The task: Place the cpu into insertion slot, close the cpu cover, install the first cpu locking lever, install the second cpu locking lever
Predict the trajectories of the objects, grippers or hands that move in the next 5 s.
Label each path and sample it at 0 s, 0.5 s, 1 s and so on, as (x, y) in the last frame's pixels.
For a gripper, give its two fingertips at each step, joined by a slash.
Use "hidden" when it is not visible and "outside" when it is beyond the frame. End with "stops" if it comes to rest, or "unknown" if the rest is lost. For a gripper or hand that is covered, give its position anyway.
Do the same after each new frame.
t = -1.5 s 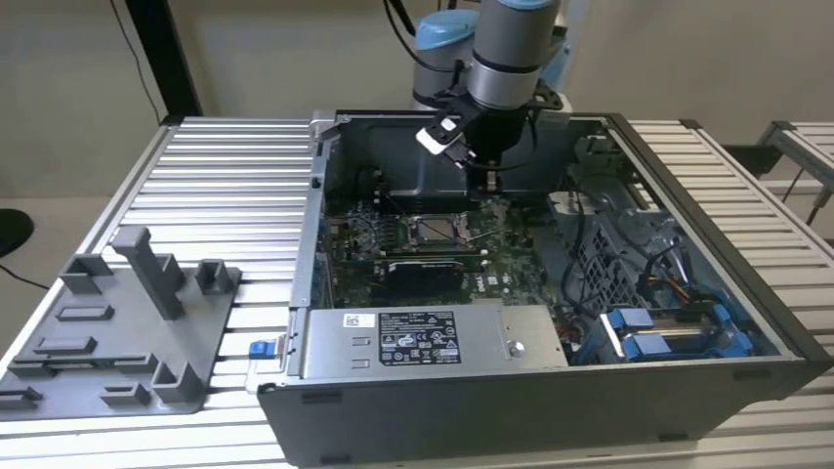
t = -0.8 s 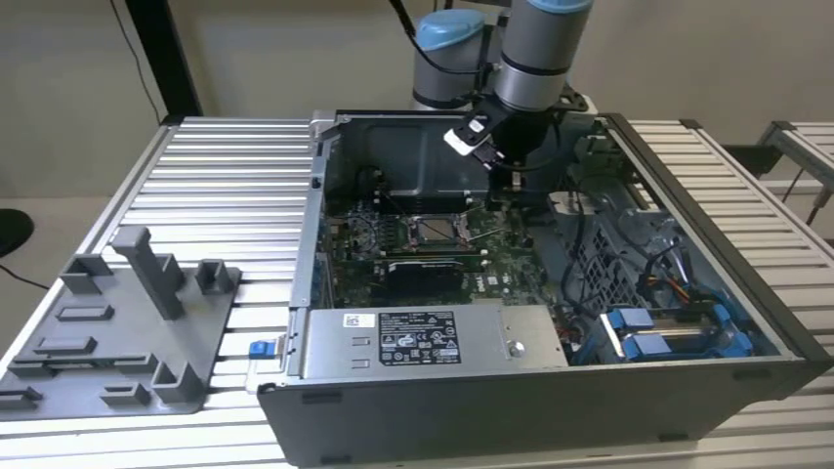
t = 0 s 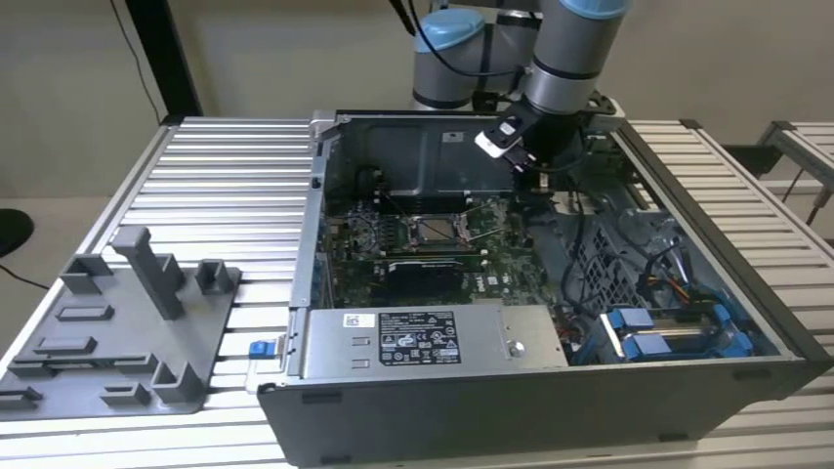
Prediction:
metal CPU locking lever: (482, 236) (482, 236) (482, 236) (482, 235) (481, 234) (480, 233) (480, 232) (477, 230) (473, 228) (468, 227) (462, 226)
gripper: (514, 208)/(514, 208) (516, 212)/(516, 212) (513, 215)/(513, 215) (510, 217)/(510, 217) (508, 215)/(508, 215) (505, 212)/(505, 212) (501, 211)/(501, 211) (497, 211)/(497, 211) (492, 210)/(492, 210) (477, 210)/(477, 210) (462, 211)/(462, 211)

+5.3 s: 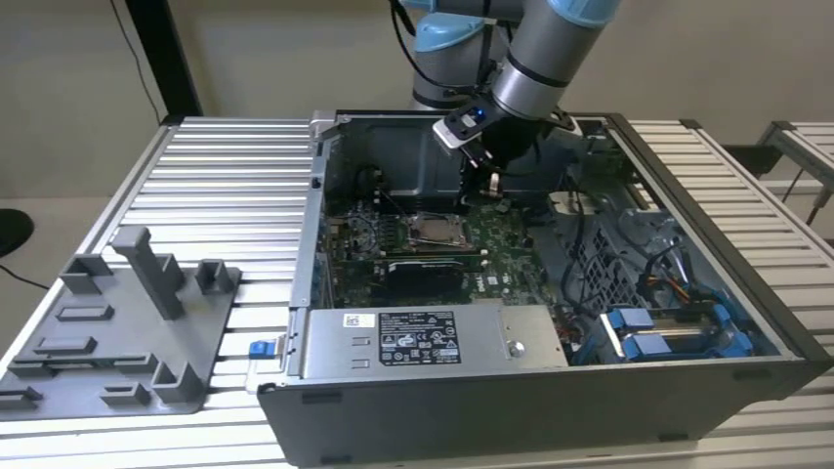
metal CPU locking lever: (459, 225) (458, 225) (458, 225) (457, 226) (454, 226) (449, 228) (442, 231) (438, 236) (436, 239) stops
gripper: (457, 211)/(457, 211) (457, 211)/(457, 211) (457, 211)/(457, 211) (457, 211)/(457, 211) (453, 211)/(453, 211) (439, 215)/(439, 215) (425, 217)/(425, 217) (413, 221)/(413, 221) (414, 224)/(414, 224) stops

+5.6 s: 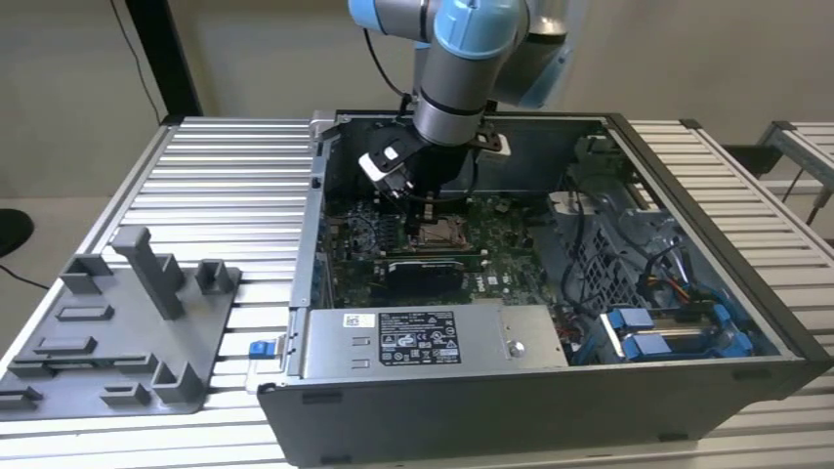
gripper: (410, 231)/(410, 231) (411, 227)/(411, 227) (411, 216)/(411, 216) (411, 208)/(411, 208) (407, 208)/(407, 208) (391, 209)/(391, 209) (378, 211)/(378, 211) (376, 206)/(376, 206) (375, 206)/(375, 206) (373, 204)/(373, 204) (372, 198)/(372, 198)

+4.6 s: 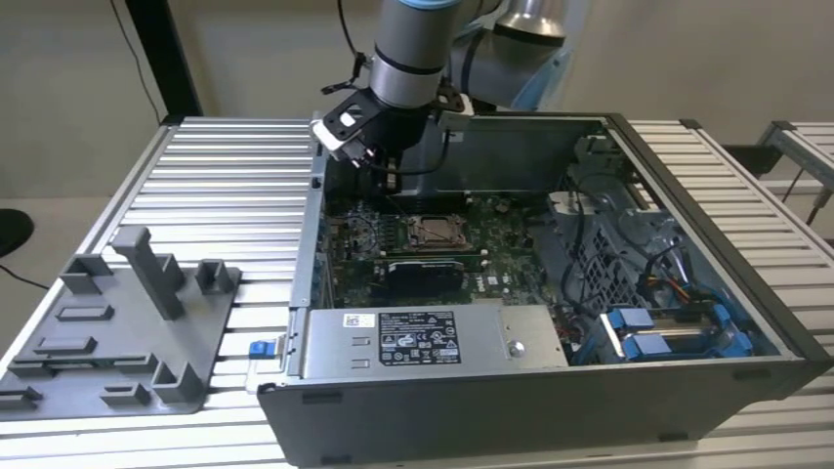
gripper: (373, 202)/(373, 202) (372, 198)/(372, 198) (369, 192)/(369, 192) (364, 190)/(364, 190) (364, 191)/(364, 191) (365, 191)/(365, 191) (367, 190)/(367, 190) (373, 190)/(373, 190) (380, 189)/(380, 189) (388, 188)/(388, 188) (395, 188)/(395, 188)

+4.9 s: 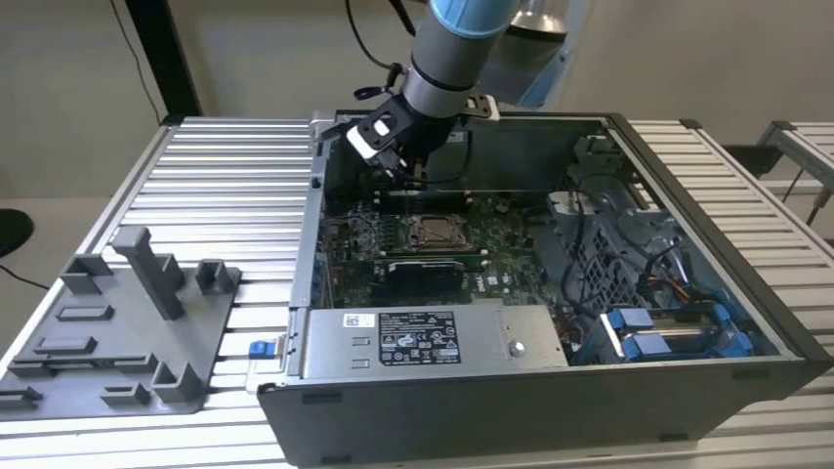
metal CPU locking lever: (408, 202) (411, 202) (413, 202) (415, 202) (417, 203) (419, 203) (421, 203) (422, 204) (422, 205) stops
gripper: (394, 188)/(394, 188) (401, 187)/(401, 187) (404, 186)/(404, 186) (412, 186)/(412, 186) (419, 186)/(419, 186) (421, 186)/(421, 186) (419, 189)/(419, 189) (411, 193)/(411, 193) (409, 192)/(409, 192) (406, 196)/(406, 196) (408, 199)/(408, 199)

